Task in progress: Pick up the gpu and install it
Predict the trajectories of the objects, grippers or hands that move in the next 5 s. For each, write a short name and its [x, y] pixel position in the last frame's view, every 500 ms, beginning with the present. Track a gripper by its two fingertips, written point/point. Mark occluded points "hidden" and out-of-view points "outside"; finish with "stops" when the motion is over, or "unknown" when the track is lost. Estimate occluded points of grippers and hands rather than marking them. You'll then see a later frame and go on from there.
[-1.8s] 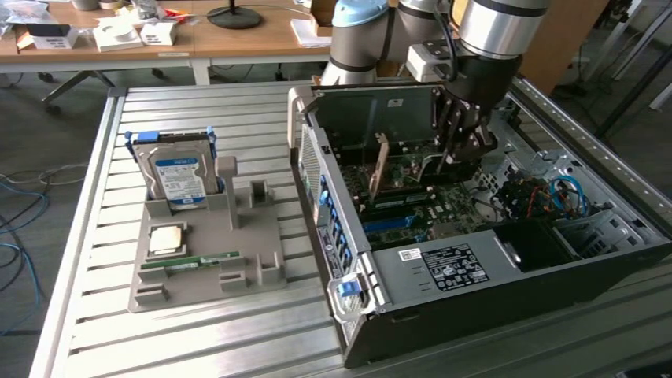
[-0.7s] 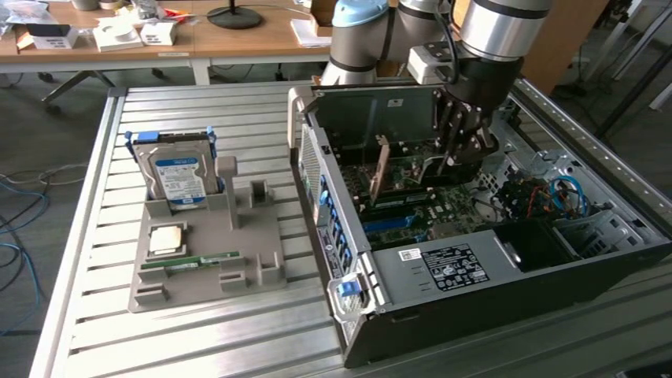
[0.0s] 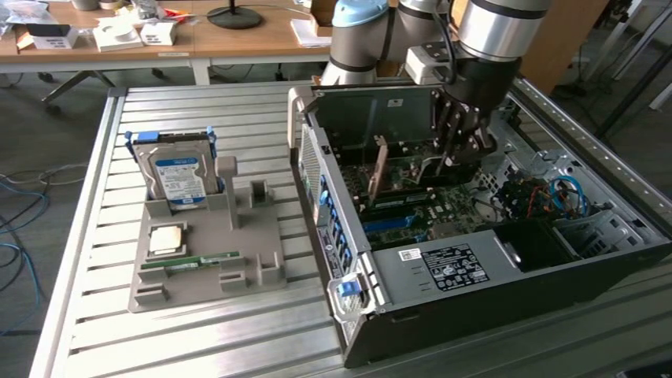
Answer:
graphics card: [423, 170] [422, 171] [421, 172] [420, 174] [419, 176] [418, 178] [417, 181] [416, 183] stops
robot gripper: [450, 167]/[447, 159] [449, 168]/[446, 159] [448, 169]/[445, 160] [447, 171]/[444, 163] [446, 173]/[443, 165] [445, 175]/[442, 167] [444, 177]/[441, 169] [443, 179]/[440, 171] stops

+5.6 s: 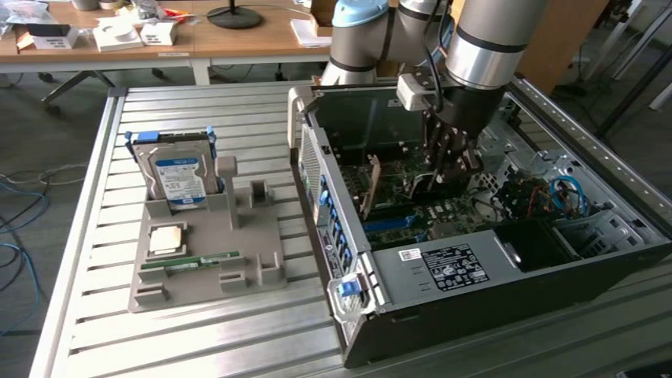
graphics card: [414, 187] [410, 188] [405, 188] [402, 189] [399, 192] [398, 194] [397, 197] stops
robot gripper: [441, 184]/[438, 175] [436, 185]/[433, 176] [432, 185]/[429, 177] [428, 186]/[425, 178] [425, 188]/[422, 180] [424, 191]/[421, 183] [423, 193]/[420, 185] stops

